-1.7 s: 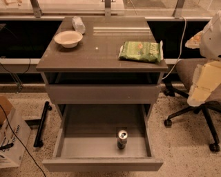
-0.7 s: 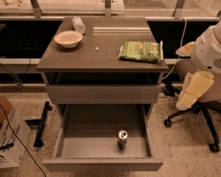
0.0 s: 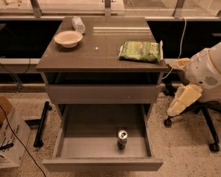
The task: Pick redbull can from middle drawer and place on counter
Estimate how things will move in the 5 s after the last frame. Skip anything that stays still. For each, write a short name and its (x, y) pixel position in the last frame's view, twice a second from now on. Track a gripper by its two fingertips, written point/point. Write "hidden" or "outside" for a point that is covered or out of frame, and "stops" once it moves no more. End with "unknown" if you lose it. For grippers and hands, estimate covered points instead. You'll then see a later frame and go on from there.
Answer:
robot gripper with yellow fingers: (170, 64)/(169, 113) (167, 75)/(167, 120) (161, 84)/(161, 125) (153, 92)/(153, 130) (146, 100)/(145, 136) (145, 101)/(142, 136) (139, 104)/(135, 137) (133, 109)/(126, 138) (129, 114)/(121, 141) (127, 118)/(118, 143) (122, 124)/(115, 143)

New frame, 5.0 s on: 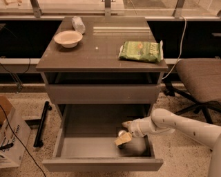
Red Bull can: (122, 139) (122, 139) (124, 132) (127, 121) (130, 109) (138, 89) (146, 68) (150, 53) (146, 49) (128, 40) (119, 39)
robot gripper with yellow fingers: (122, 124)/(115, 143) (118, 129)/(114, 140) (119, 123)/(116, 132) (122, 113)/(120, 120) (125, 102)/(124, 109) (133, 81)/(132, 90) (140, 60)/(141, 70) (144, 45)/(145, 56) (139, 40)/(140, 51) (122, 33)/(121, 43) (112, 32)/(110, 43)

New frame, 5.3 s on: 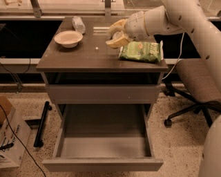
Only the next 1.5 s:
robot gripper with yellow fingers: (108, 33)/(106, 43) (106, 34)/(105, 43) (105, 32)/(104, 43) (104, 30)/(103, 43)

